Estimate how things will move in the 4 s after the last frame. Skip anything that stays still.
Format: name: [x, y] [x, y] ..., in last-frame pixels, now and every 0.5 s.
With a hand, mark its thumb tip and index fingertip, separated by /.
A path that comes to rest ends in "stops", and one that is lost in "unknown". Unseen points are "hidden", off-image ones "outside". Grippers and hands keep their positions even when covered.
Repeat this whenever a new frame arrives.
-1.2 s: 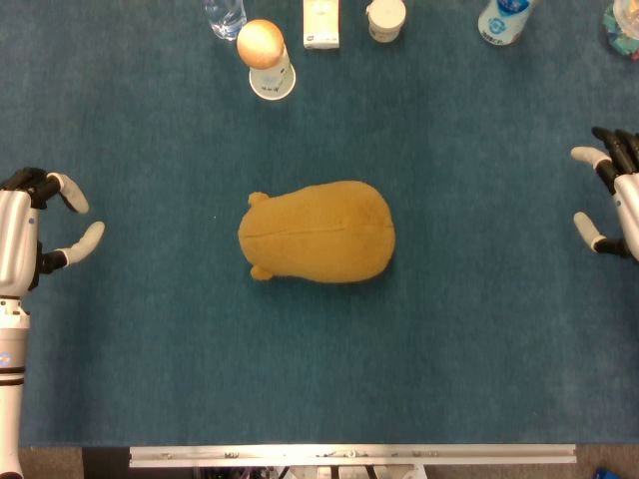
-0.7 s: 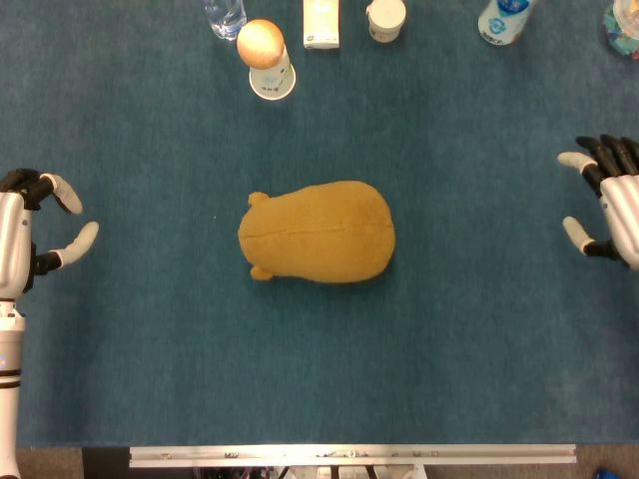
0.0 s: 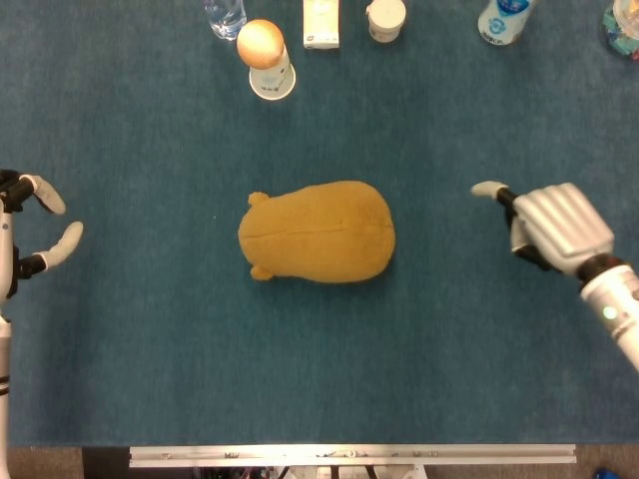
right robot hand: [516, 220]/[474, 190] [454, 230]/[411, 213] [433, 234]/[391, 222] [437, 227]/[395, 219] [445, 229]/[402, 223] [444, 232]/[401, 226] [486, 230]/[437, 217] [547, 201]/[514, 165] [571, 215]/[574, 127]

